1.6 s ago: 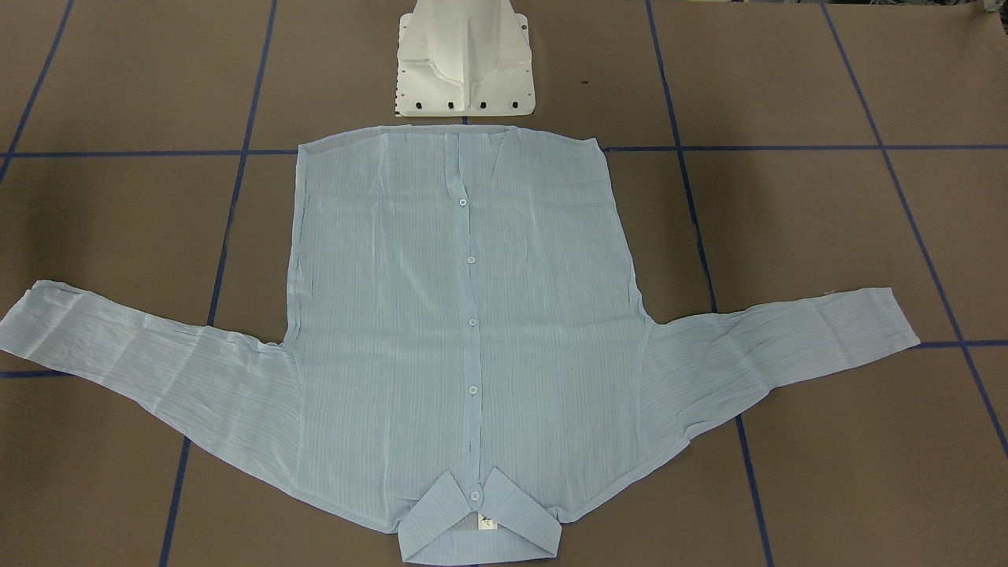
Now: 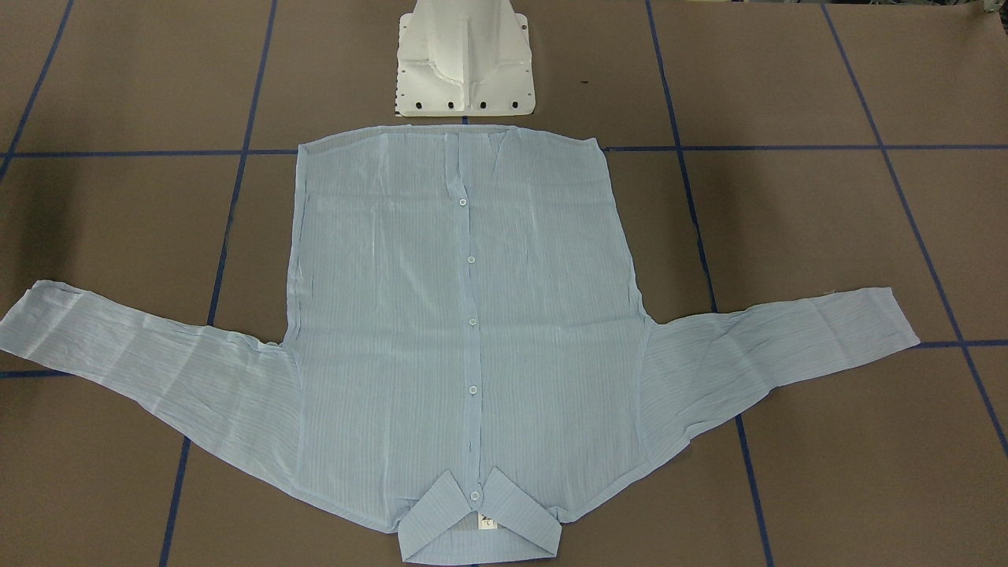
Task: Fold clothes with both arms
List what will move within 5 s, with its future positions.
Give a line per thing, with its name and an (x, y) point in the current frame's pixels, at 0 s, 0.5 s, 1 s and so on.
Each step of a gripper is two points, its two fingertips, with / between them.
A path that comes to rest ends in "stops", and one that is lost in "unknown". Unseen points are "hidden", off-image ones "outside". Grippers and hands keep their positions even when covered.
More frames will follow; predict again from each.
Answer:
light blue button-up shirt: (460, 340) (460, 340) (460, 340) (461, 340) (463, 340) (465, 340) (471, 340) (480, 340) (488, 340) stops
robot's left gripper: outside outside outside outside outside outside outside outside outside outside outside/(980, 256)
robot's right gripper: outside outside (9, 332)/outside (27, 338)/outside (22, 339)/(2, 338) (22, 340)/(22, 340) (106, 333)/(106, 333) (294, 335)/(294, 335) (472, 355)/(472, 355) (539, 352)/(539, 352) (578, 348)/(559, 342)

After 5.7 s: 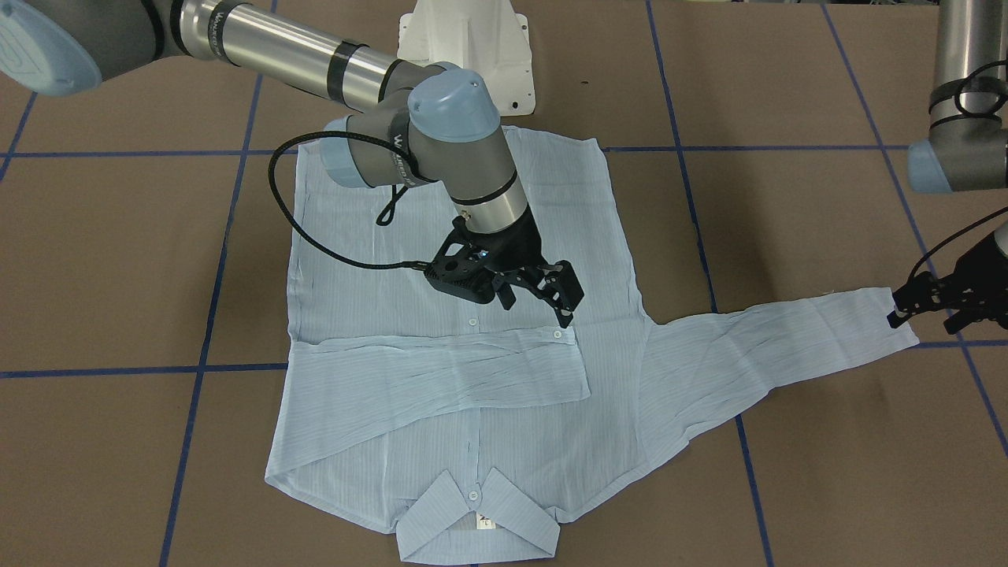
light blue button-up shirt: (495, 340) (495, 340) (495, 340) (494, 340) (492, 340) (489, 340) (472, 339) (463, 340) stops
robot's left gripper: (944, 330)/(892, 323) (934, 336)/(887, 333) (923, 334)/(881, 332) (915, 333)/(877, 331) (898, 333)/(886, 333) (849, 332)/(848, 332) (631, 307)/(630, 307) (414, 302)/(413, 302) (358, 297)/(350, 298) (387, 245)/(330, 243) (486, 210)/(432, 199)
robot's right gripper: (567, 324)/(514, 308) (543, 324)/(492, 308) (538, 325)/(488, 309) (534, 325)/(484, 309) (530, 324)/(480, 308) (484, 313)/(436, 299) (350, 320)/(303, 309) (236, 338)/(185, 328) (198, 342)/(147, 330) (260, 304)/(212, 294) (345, 229)/(305, 218)

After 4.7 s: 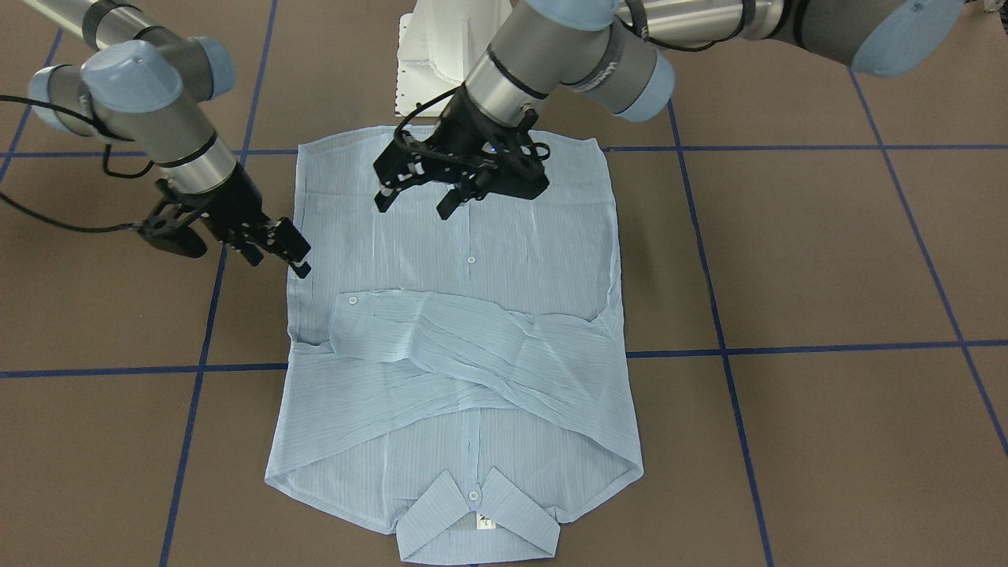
robot's left gripper: (437, 217)/(380, 209) (500, 216)/(447, 205) (510, 224)/(458, 214) (513, 228)/(461, 218) (514, 230)/(462, 221) (515, 230)/(463, 221) (557, 191)/(511, 187) (595, 157)/(554, 160) (593, 141)/(558, 147) (596, 143)/(563, 150) (595, 146)/(569, 152)
robot's right gripper: (305, 275)/(261, 264) (348, 201)/(310, 187) (337, 166)/(301, 149) (320, 160)/(288, 144) (319, 162)/(293, 149) (310, 155)/(309, 155) (313, 146)/(313, 146) stops

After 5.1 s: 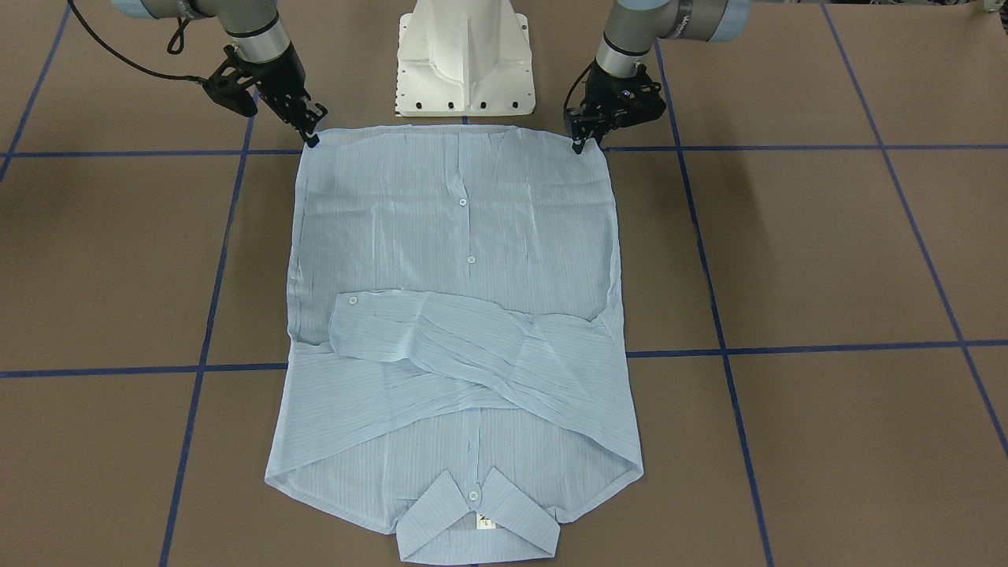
light blue button-up shirt: (457, 340) (457, 340) (456, 326) (454, 309) (454, 331) (455, 380) (459, 388) (461, 395) stops
robot's left gripper: (591, 149)/(574, 153) (583, 150)/(580, 151) (573, 126)/(572, 126) (564, 72)/(564, 72) (573, 139)/(573, 139) (625, 276)/(624, 276) (639, 385)/(639, 385) (648, 438)/(648, 438) (668, 445)/(640, 451) (703, 448)/(647, 458) (707, 449)/(651, 459)
robot's right gripper: (315, 146)/(314, 146) (315, 147)/(315, 146) (312, 136)/(312, 136) (292, 105)/(291, 105) (286, 168)/(286, 167) (261, 286)/(260, 286) (257, 393)/(257, 392) (260, 441)/(259, 440) (279, 454)/(253, 431) (302, 356)/(266, 327) (313, 321)/(280, 293)

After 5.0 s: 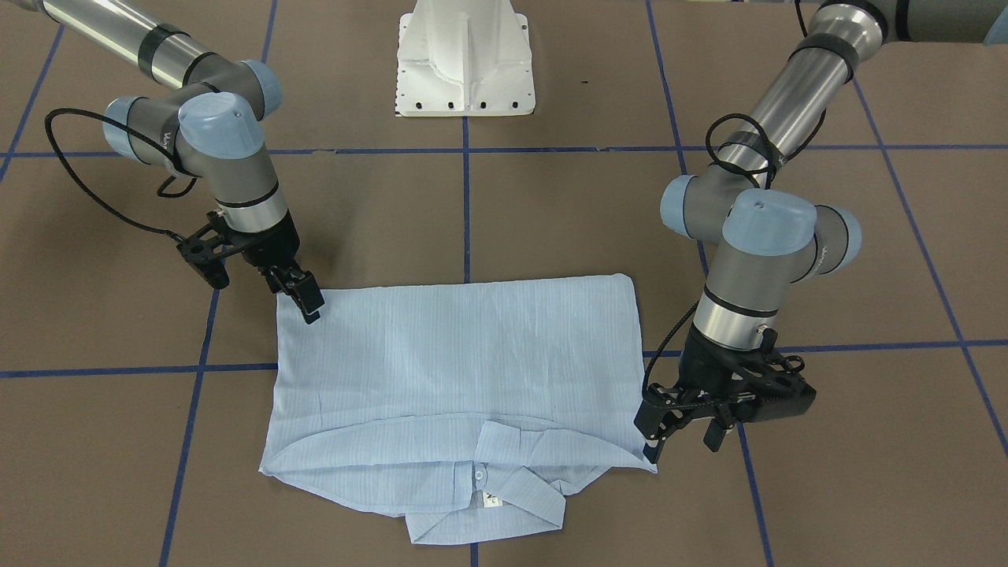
light blue button-up shirt: (458, 397) (458, 397) (458, 397) (454, 387) (424, 323) (395, 260) (383, 233) (384, 234) (384, 235) (384, 235) (392, 245)
robot's left gripper: (707, 449)/(651, 459) (708, 449)/(652, 458) (709, 448)/(653, 458) (707, 448)/(651, 457) (699, 441)/(644, 449) (686, 423)/(631, 430) (664, 404)/(610, 408) (651, 343)/(603, 343) (597, 239)/(558, 240) (567, 220)/(532, 223) (546, 225)/(539, 226)
robot's right gripper: (313, 321)/(280, 293) (309, 320)/(280, 294) (299, 311)/(293, 306) (295, 283)/(295, 283) (310, 184)/(310, 183) (315, 92)/(314, 92) (318, 67)/(300, 56) (325, 71)/(286, 46) (328, 167)/(290, 141) (316, 199)/(277, 173) (317, 202)/(278, 175)

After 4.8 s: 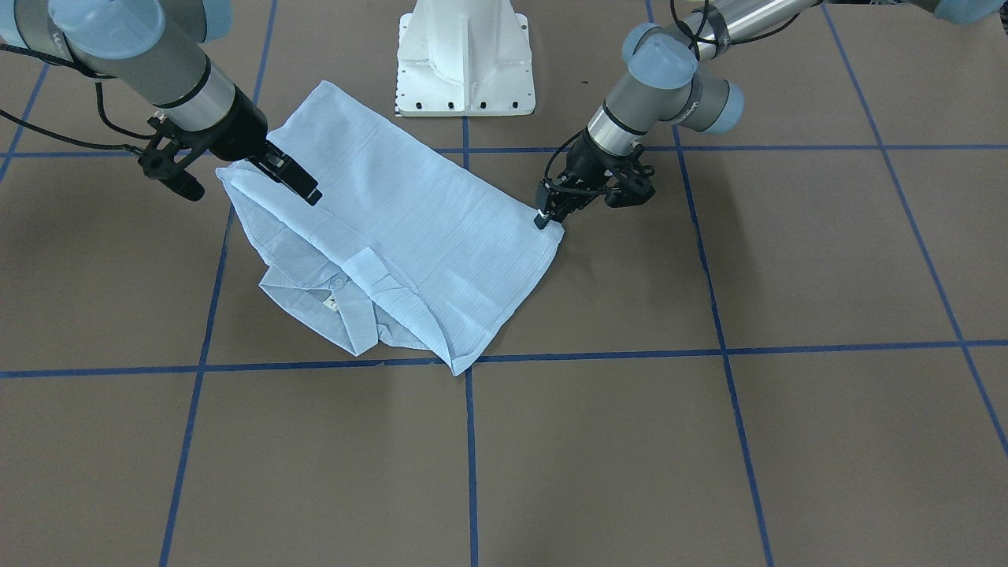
light blue button-up shirt: (384, 235) (409, 266) (434, 298) (456, 325) (463, 332) (470, 338) (477, 345) stops
robot's left gripper: (551, 225)/(537, 227) (542, 228)/(542, 228) (564, 299)/(564, 299) (583, 426)/(583, 426) (611, 459)/(594, 463) (674, 400)/(623, 403) (693, 361)/(641, 359) (693, 358)/(642, 356) (697, 353)/(647, 351) stops
robot's right gripper: (317, 200)/(278, 174) (315, 207)/(276, 181) (312, 216)/(273, 190) (309, 223)/(271, 196) (309, 230)/(271, 204) (352, 232)/(311, 211) (389, 211)/(340, 198) (422, 190)/(369, 194) (421, 186)/(373, 200) (423, 187)/(377, 202) (403, 196)/(355, 211)

